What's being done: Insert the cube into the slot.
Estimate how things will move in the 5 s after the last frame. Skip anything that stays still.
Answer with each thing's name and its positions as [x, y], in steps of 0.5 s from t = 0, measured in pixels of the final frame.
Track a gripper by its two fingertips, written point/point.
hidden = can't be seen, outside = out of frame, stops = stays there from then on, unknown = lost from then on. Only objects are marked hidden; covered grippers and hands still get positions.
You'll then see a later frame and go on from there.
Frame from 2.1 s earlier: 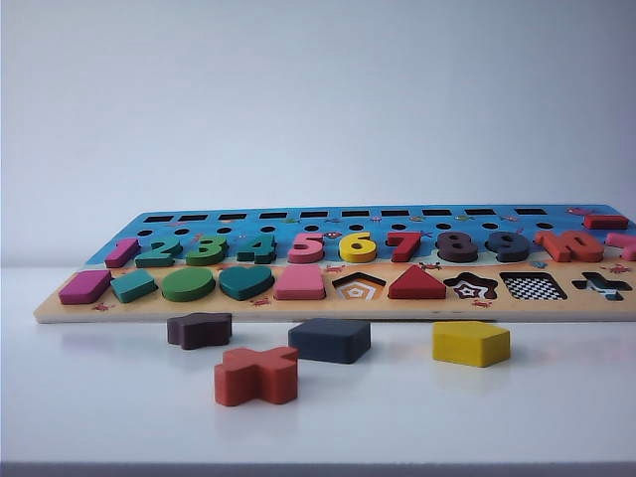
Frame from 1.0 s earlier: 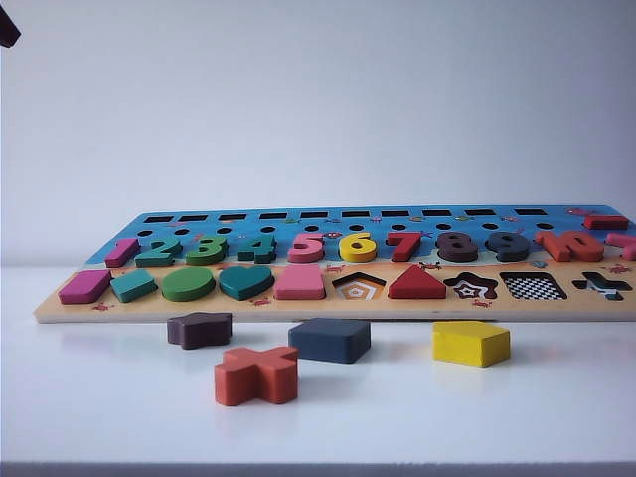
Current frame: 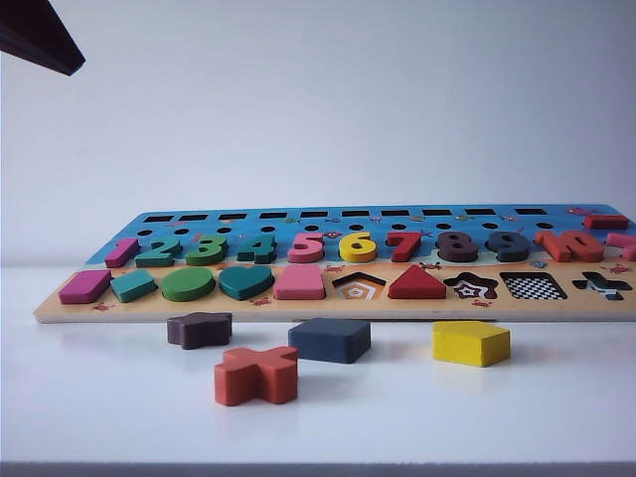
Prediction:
left gripper: [71, 75]/[84, 63] [55, 58]/[68, 47] stops
right gripper: outside outside outside outside outside [407, 107]/[446, 151] [342, 199]/[388, 214] [312, 274]/[360, 267] [297, 310]/[348, 294] [301, 334]/[352, 311] [301, 339]/[351, 316]

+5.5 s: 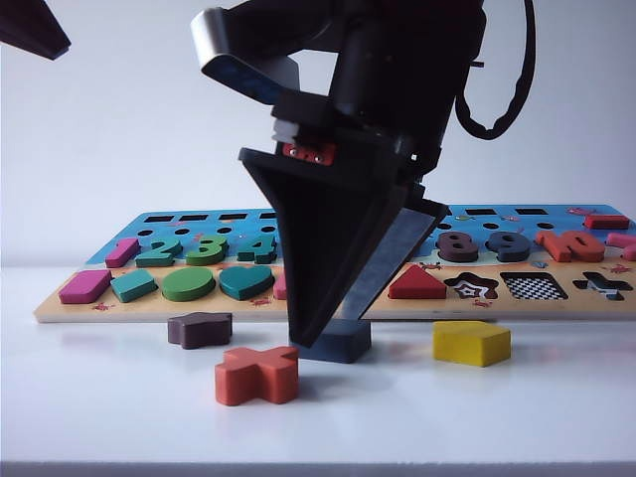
dark blue square block: [330, 340] [330, 340] [334, 330] [335, 264] [387, 107] [485, 107] [535, 153] [565, 193] [553, 214] [553, 253] [537, 264]
right gripper: [300, 343]/[350, 320] [304, 350]/[350, 323] [317, 345]/[350, 319] [315, 275]/[351, 257] [358, 109]/[407, 99] [455, 111]/[509, 103] [502, 154]/[559, 150] [532, 193]/[589, 190] [520, 210]/[576, 211] [518, 250]/[575, 250] [504, 261]/[560, 262]

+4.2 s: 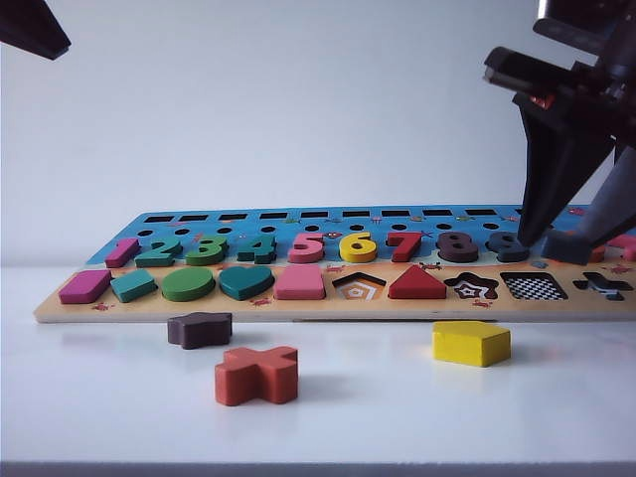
dark blue square block: [561, 246] [546, 258] [532, 268] [532, 269] [534, 269] [537, 270] [538, 271] [538, 271] [540, 276] [542, 282] [536, 278]
right gripper: [526, 243]/[583, 243] [511, 255]/[568, 255] [499, 265]/[555, 266] [499, 267]/[555, 267] [501, 268]/[557, 267] [504, 269]/[560, 268] [505, 270]/[561, 269] [506, 270]/[561, 269] [507, 275]/[563, 274] [509, 281]/[565, 279] [503, 276]/[559, 274]

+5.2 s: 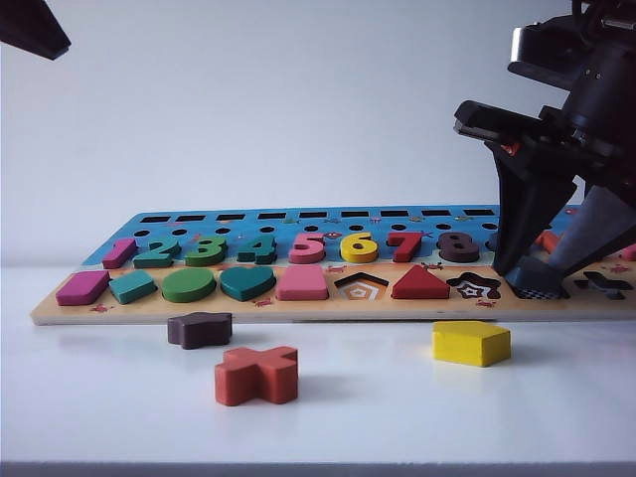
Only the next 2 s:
dark blue square block: [534, 276] [547, 301] [554, 310] [561, 319] [564, 324]
right gripper: [500, 273]/[556, 272] [522, 276]/[575, 282] [522, 278]/[586, 287] [520, 280]/[596, 292] [520, 281]/[601, 295]

